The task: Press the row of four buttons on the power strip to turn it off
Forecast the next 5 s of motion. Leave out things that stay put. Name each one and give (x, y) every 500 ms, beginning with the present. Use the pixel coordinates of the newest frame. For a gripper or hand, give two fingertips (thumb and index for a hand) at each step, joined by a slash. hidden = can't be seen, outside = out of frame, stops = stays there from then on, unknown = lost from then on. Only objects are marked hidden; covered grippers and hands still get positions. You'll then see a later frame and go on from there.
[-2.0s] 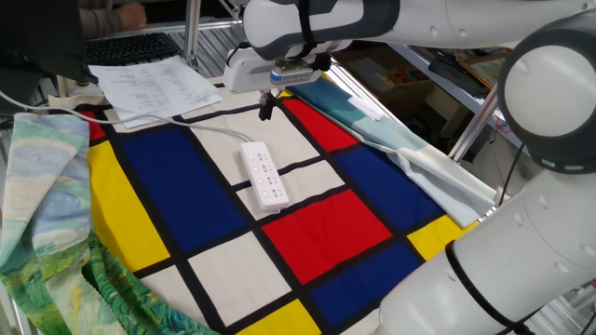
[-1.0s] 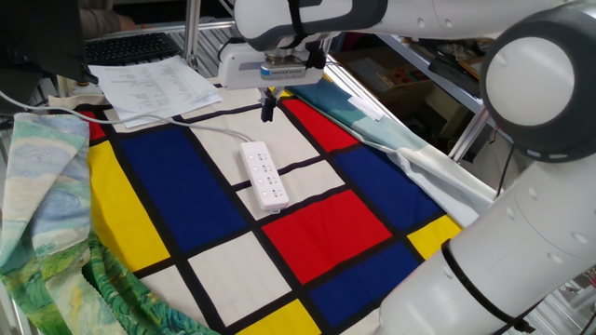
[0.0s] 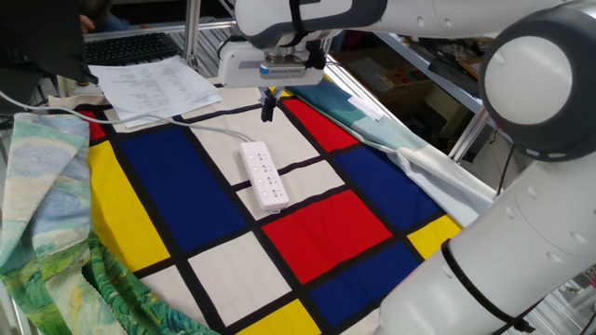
gripper: (268, 121)/(268, 121) (267, 125)/(267, 125) (264, 131)/(264, 132) stops

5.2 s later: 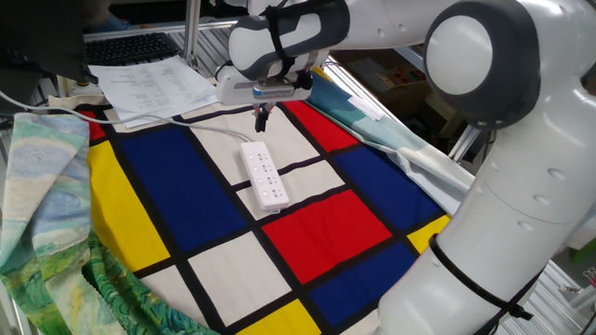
human hand: outside outside (126, 20)/(133, 16) (136, 26)/(142, 21) stops
gripper: (261, 131)/(261, 131) (258, 136)/(258, 136) (255, 137)/(255, 137) (258, 137)/(258, 137) (257, 139)/(257, 139) (257, 147)/(257, 147) (258, 151)/(258, 151) stops

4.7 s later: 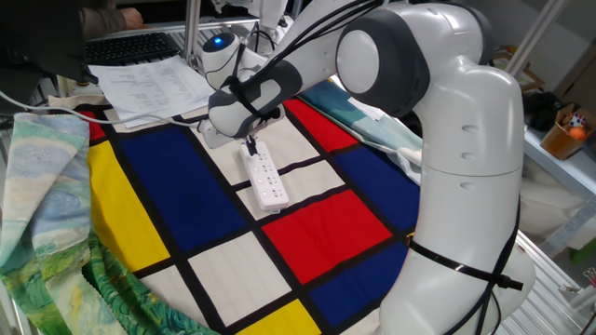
gripper: (254, 153)/(254, 153) (254, 154)/(254, 154) (254, 155)/(254, 155) (254, 157)/(254, 157) (254, 157)/(254, 157) (256, 157)/(256, 157) (257, 155)/(257, 155) (259, 160)/(259, 160) (261, 165)/(261, 165) stops

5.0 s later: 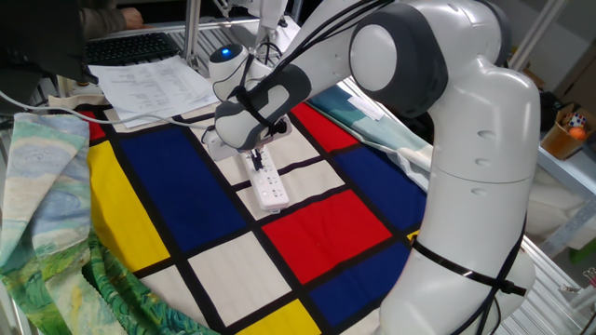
gripper: (259, 168)/(259, 168) (259, 169)/(259, 169) (258, 169)/(258, 169) (260, 169)/(260, 169) (259, 168)/(259, 168) (259, 169)/(259, 169) (263, 172)/(263, 172) (265, 175)/(265, 175) (265, 177)/(265, 177) stops

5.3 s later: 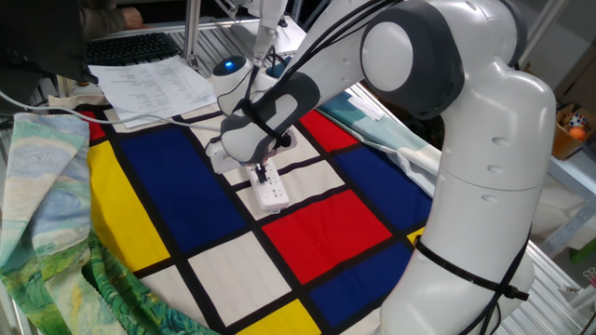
gripper: (264, 180)/(264, 180) (264, 181)/(264, 181) (263, 181)/(263, 181) (264, 181)/(264, 181) (265, 180)/(265, 180) (265, 182)/(265, 182) (268, 186)/(268, 186) (269, 189)/(269, 189) stops

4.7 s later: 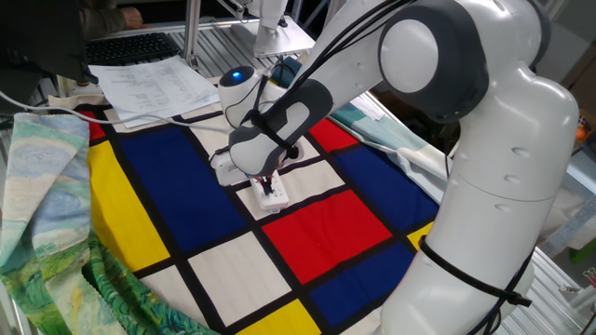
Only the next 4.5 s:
human hand: (137, 26)/(143, 22) (137, 26)/(143, 22) (137, 26)/(143, 22) (137, 26)/(143, 22) (137, 26)/(143, 22) (137, 26)/(143, 22) (133, 28)/(139, 24) (115, 36)/(124, 34) (118, 40)/(129, 39) (129, 41)/(141, 39)
gripper: (269, 193)/(269, 193) (268, 193)/(268, 193) (268, 193)/(268, 193) (268, 193)/(268, 193) (269, 190)/(269, 190) (268, 181)/(268, 181) (262, 158)/(262, 158) (253, 130)/(253, 130) (250, 123)/(250, 123) (249, 120)/(249, 120)

